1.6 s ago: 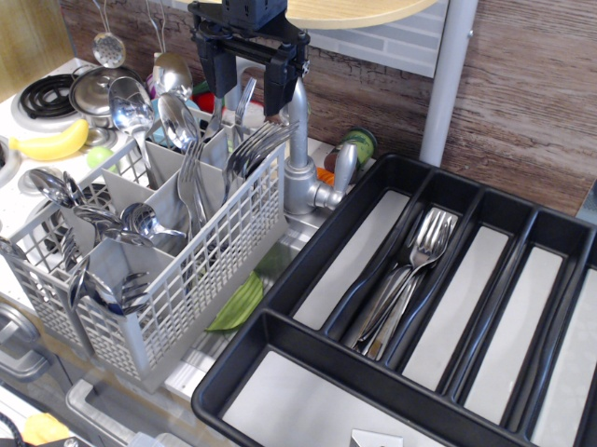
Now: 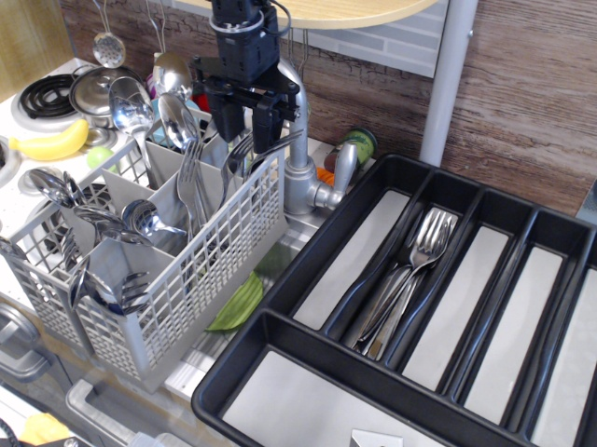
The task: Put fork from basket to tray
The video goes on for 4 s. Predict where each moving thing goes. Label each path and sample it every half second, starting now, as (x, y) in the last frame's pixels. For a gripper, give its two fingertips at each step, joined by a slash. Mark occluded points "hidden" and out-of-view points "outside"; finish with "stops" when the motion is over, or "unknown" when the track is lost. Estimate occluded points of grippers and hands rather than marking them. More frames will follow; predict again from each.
silver fork: (224, 197) (218, 180) (212, 162) (254, 118) (343, 111) (369, 155) (371, 201) (374, 245) (379, 266)
black robot gripper: (229, 142)/(262, 153) (234, 111)/(258, 120) (239, 79)/(254, 87) (258, 20)/(269, 24) (358, 11)/(368, 14) (358, 46)/(369, 49) (359, 104)/(370, 107) (359, 151)/(375, 157) (357, 154)/(390, 167)

